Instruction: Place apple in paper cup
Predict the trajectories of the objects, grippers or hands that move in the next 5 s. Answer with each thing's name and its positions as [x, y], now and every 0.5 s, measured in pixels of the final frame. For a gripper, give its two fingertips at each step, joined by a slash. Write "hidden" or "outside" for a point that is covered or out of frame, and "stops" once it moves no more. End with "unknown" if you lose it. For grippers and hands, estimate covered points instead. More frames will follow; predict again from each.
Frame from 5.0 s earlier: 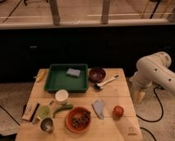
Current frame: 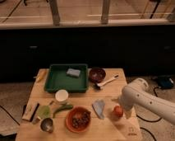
red apple: [118, 111] [118, 111] [118, 110] [118, 110] [118, 109] [118, 108] [118, 108] [117, 107] [117, 106] [113, 103] [108, 100]
robot's right gripper: [127, 118]/[113, 102] [127, 118]/[113, 103] [127, 118]/[113, 104] [127, 118]/[115, 105] [127, 118]/[116, 106] [126, 117]/[118, 109] [122, 112]/[120, 110] [121, 108]/[119, 106] [118, 106]/[115, 104] [114, 102]/[111, 101] [108, 99]/[106, 97]

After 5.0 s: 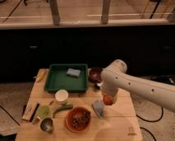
red apple: [108, 100] [104, 98] [100, 97] [95, 95] [91, 94] [87, 93] [82, 91] [78, 90] [74, 88] [70, 88] [68, 89]
robot's right gripper: [108, 99]/[106, 97] [100, 94]/[99, 94] [94, 91]/[93, 91] [90, 90]/[89, 90] [85, 89]/[84, 88] [80, 88]/[79, 87] [77, 87]/[76, 87] [74, 87]/[73, 87] [70, 87]/[69, 87] [68, 88]/[67, 88] [65, 89]/[64, 88]

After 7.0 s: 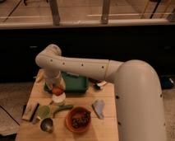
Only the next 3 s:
red apple: [58, 90] [58, 91] [58, 91] [57, 92] [57, 92] [57, 94] [59, 97]
robot's right gripper: [55, 91]/[54, 91] [55, 92]/[53, 92] [55, 92]/[53, 92] [55, 93]/[53, 93] [63, 93]/[47, 93] [65, 92]/[45, 92] [65, 92]/[45, 92]

